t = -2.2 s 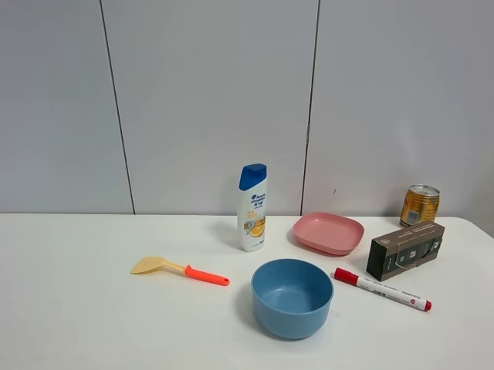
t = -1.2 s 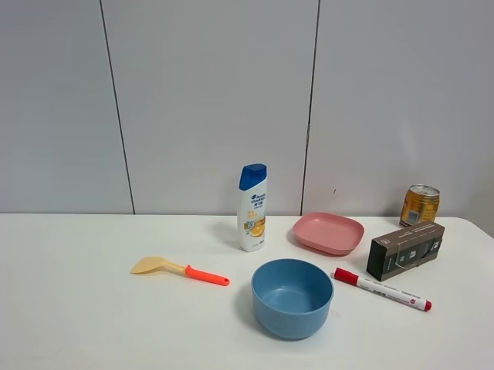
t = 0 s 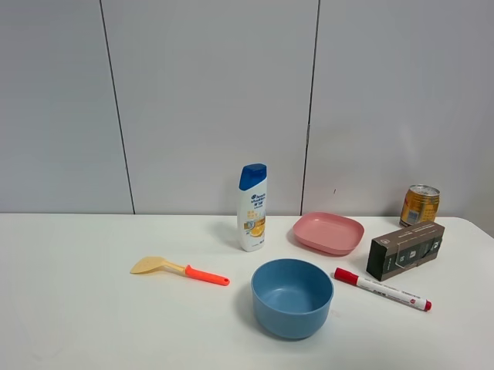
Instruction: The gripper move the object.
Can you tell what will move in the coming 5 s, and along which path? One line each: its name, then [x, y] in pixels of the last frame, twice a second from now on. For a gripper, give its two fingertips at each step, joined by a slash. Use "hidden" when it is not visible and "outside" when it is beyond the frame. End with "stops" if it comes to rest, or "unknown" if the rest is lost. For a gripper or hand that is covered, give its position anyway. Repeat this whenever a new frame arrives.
black robot gripper: outside outside outside [442, 200]/[447, 197] [431, 218]/[437, 215] [412, 235]/[420, 231] [400, 272]/[409, 267] [389, 301]/[401, 292] [382, 309]/[397, 297] [379, 311]/[397, 296] [377, 314]/[397, 295]

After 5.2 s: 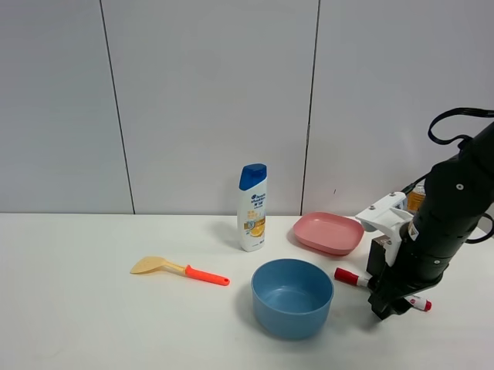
white marker with red cap: [383, 289] [383, 289] [383, 289] [383, 290] [383, 292] [383, 295] [390, 294] [376, 269] [314, 184] [244, 125] [171, 214]
black robot gripper: [377, 315]/[397, 295] [371, 311]/[394, 292] [368, 309]/[392, 290] [367, 309]/[394, 291] [368, 310]/[402, 295] [372, 308]/[408, 301] [389, 307]/[400, 301] [378, 284]/[387, 276] [317, 201]/[326, 193] [249, 143]/[259, 134] [183, 229]/[189, 218]

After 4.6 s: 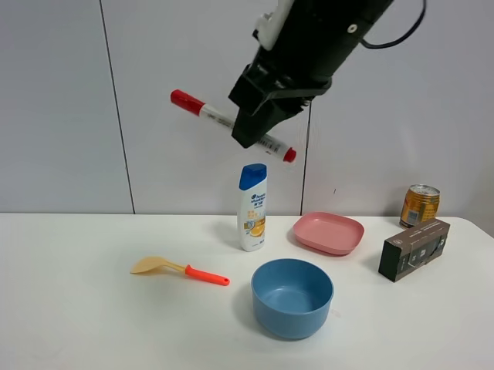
white marker with red cap: [233, 126] [163, 227] [146, 278] [149, 311] [153, 327] [155, 332] [157, 328] [160, 321] [160, 321] [158, 327] [158, 326]
black robot gripper: [239, 143]/[249, 134] [175, 240]/[181, 229] [154, 294]/[160, 279] [156, 334]/[162, 312] [162, 351]/[167, 326] [159, 349]/[168, 323] [139, 268]/[151, 251] [163, 127]/[172, 119] [329, 26]/[336, 22] [448, 38]/[454, 35] outside

